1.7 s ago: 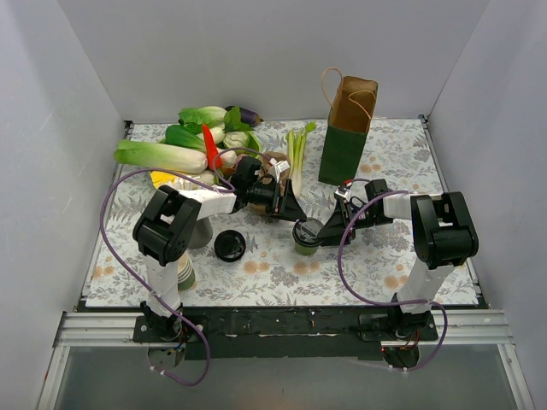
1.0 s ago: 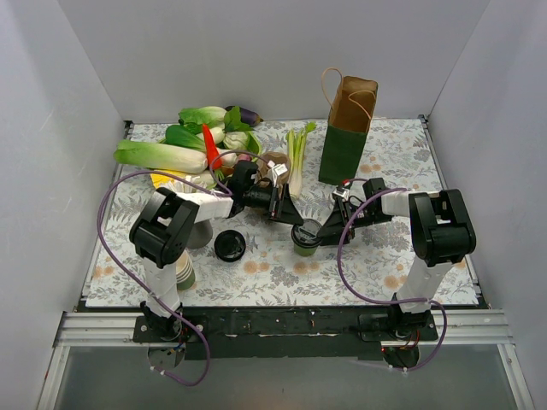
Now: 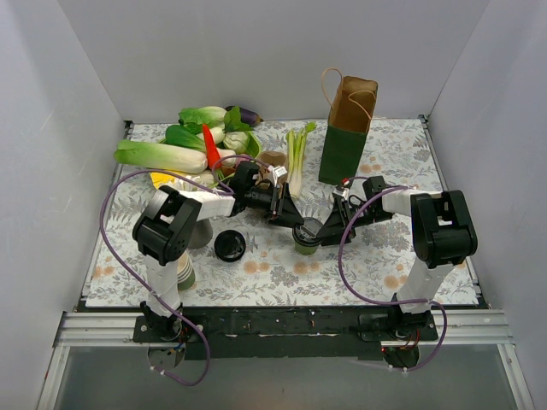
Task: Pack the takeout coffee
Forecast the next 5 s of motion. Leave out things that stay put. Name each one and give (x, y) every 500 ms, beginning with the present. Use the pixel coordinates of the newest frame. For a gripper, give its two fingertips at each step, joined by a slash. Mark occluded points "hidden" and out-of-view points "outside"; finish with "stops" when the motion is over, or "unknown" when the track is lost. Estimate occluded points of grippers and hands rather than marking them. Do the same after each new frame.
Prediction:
green coffee cup with black lid: (307, 237) (305, 238) (305, 238) (305, 238) (305, 238) (303, 238) (300, 239) (300, 240) (300, 241) (313, 239) (362, 241)
robot's left gripper: (294, 227)/(302, 222) (295, 228)/(303, 223) (296, 221)/(305, 219) (298, 182)/(309, 184) (262, 137)/(276, 144) (260, 149)/(277, 158) (259, 152)/(277, 161) (260, 155)/(277, 163) (261, 155)/(278, 163) (262, 156)/(278, 163) (266, 159)/(282, 163)
robot's right gripper: (317, 237)/(322, 244) (314, 239)/(319, 244) (319, 232)/(327, 223) (319, 232)/(316, 208) (313, 243)/(306, 216) (304, 247)/(297, 220) (301, 239)/(295, 211) (303, 245)/(296, 219) (304, 248)/(298, 222) (310, 246)/(304, 222) (378, 232)/(389, 212)

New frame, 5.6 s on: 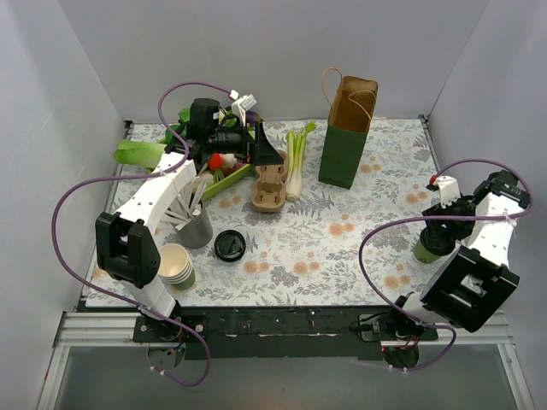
robot's left gripper: (270, 157)/(284, 160) (256, 168)/(274, 176) (261, 171)/(279, 175) (264, 174)/(279, 177) (265, 177)/(278, 180) (268, 177)/(277, 179) (267, 175)/(275, 177) (261, 154)/(263, 155) (258, 173)/(269, 177) stops
robot's right gripper: (429, 244)/(450, 232) (439, 216)/(467, 203) (415, 203)/(441, 192) (406, 200)/(432, 190) (405, 199)/(429, 190) (404, 198)/(428, 190) (400, 197)/(423, 189) (392, 196)/(414, 186) stops

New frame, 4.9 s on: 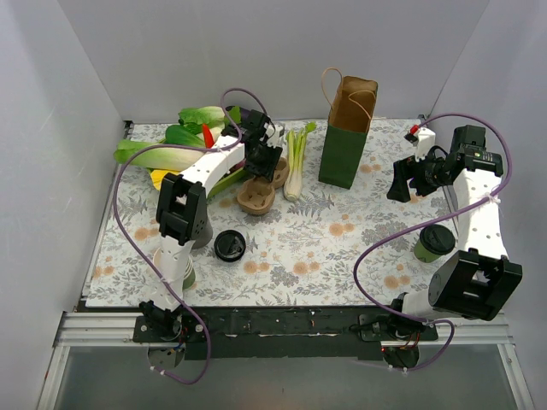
green paper bag: (348, 132) (348, 132) (348, 132) (348, 132) (348, 132) (348, 133) (347, 133) (352, 154) (357, 205) stops
brown pulp cup carrier: (263, 184) (263, 180) (263, 174) (262, 161) (263, 209) (272, 228) (270, 235) (273, 240) stops
robot's left gripper: (261, 176)/(271, 180) (262, 176)/(270, 179) (262, 167)/(269, 170) (263, 151)/(270, 155) (266, 207)/(269, 213) (278, 224)/(281, 229) (274, 229)/(277, 235) (272, 222)/(281, 235) (272, 210)/(283, 226) stops
robot's right gripper: (389, 195)/(410, 185) (388, 197)/(410, 187) (388, 196)/(410, 187) (387, 197)/(409, 187) (364, 135)/(382, 111) (340, 129)/(355, 106) (336, 147)/(341, 136) (348, 169)/(348, 169) (370, 219)/(368, 209) (368, 202)/(376, 180) (367, 190)/(391, 169)

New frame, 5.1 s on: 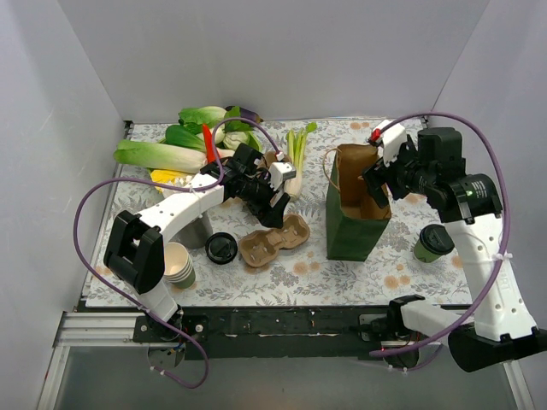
green paper bag: (356, 203) (356, 203) (356, 203) (355, 201) (357, 198) (359, 197) (359, 196) (358, 195) (355, 201) (343, 216) (338, 230)
brown pulp cup carrier: (273, 240) (273, 240) (273, 240) (273, 240) (273, 240) (273, 240) (274, 240) (275, 239) (273, 224) (262, 149) (303, 133)
robot's left gripper: (270, 211)/(282, 226) (270, 211)/(283, 226) (270, 212)/(282, 228) (269, 213)/(281, 229) (265, 225)/(271, 245) (272, 236)/(279, 251) (270, 234)/(278, 245) (272, 236)/(277, 244) (272, 226)/(277, 233) (255, 143)/(262, 150) (300, 128)/(304, 138)
robot's right gripper: (369, 189)/(393, 168) (367, 185)/(392, 170) (363, 193)/(388, 178) (370, 181)/(371, 180) (370, 173)/(370, 173) (372, 173)/(372, 173) (371, 172)/(371, 172) (371, 171)/(371, 171) (369, 178)/(369, 178) (355, 191)/(355, 191) (345, 199)/(345, 199)

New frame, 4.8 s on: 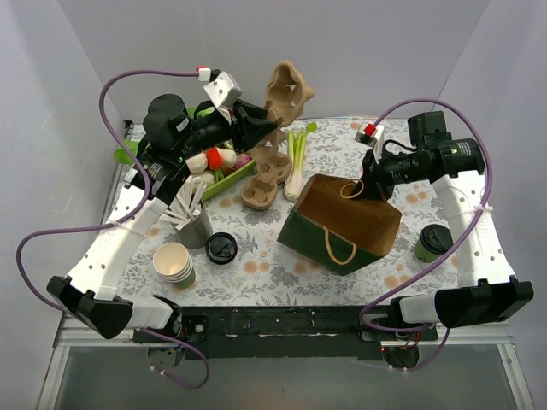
green paper bag: (340, 224) (335, 236) (334, 236) (334, 235) (335, 230) (335, 218) (334, 217) (333, 214) (329, 211) (320, 210) (317, 208)
brown pulp cup carrier: (279, 113) (328, 154) (335, 161) (341, 181) (338, 190) (338, 190) (338, 183) (337, 179) (332, 182) (322, 189) (316, 196)
robot's left gripper: (270, 114)/(277, 123) (317, 152)/(320, 163) (326, 160)/(327, 172) (332, 180)/(333, 191) (329, 187)/(330, 198) (332, 188)/(331, 199) (332, 187)/(333, 197) (331, 174)/(333, 183) (328, 184)/(331, 192) (317, 188)/(321, 196) (311, 200)/(315, 207)
robot's right gripper: (350, 195)/(350, 195) (342, 202)/(342, 202) (341, 203)/(341, 203) (339, 202)/(339, 202) (334, 192)/(341, 184) (338, 179)/(351, 168) (358, 163)/(375, 151) (382, 149)/(404, 137) (382, 162)/(403, 152) (376, 172)/(394, 164) (373, 178)/(390, 169)

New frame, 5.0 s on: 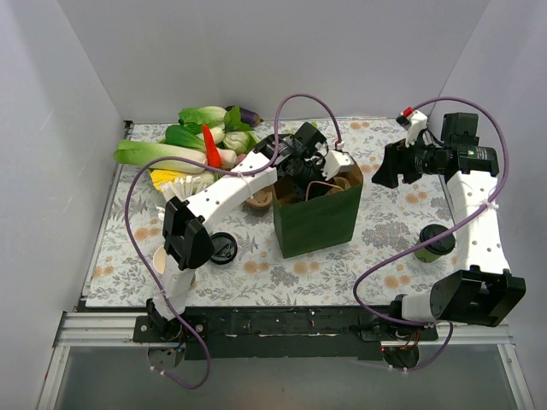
brown pulp cup carrier: (316, 196) hidden hidden hidden hidden hidden hidden (308, 214) hidden hidden hidden
robot's left gripper: (311, 200)/(315, 208) (307, 215)/(310, 222) (305, 220)/(309, 227) (306, 211)/(314, 227) (319, 180)/(329, 204) (295, 143)/(313, 163) (287, 177)/(293, 185) (299, 167)/(300, 168) (297, 168)/(308, 179) (286, 138)/(308, 157) (271, 120)/(297, 143)
robot's right gripper: (373, 178)/(390, 169) (370, 184)/(386, 176) (369, 185)/(385, 177) (369, 183)/(384, 175) (357, 176)/(370, 166) (340, 181)/(349, 175) (345, 177)/(345, 177) (348, 166)/(348, 166) (345, 190)/(354, 181) (345, 171)/(357, 146) (322, 174)/(323, 150)

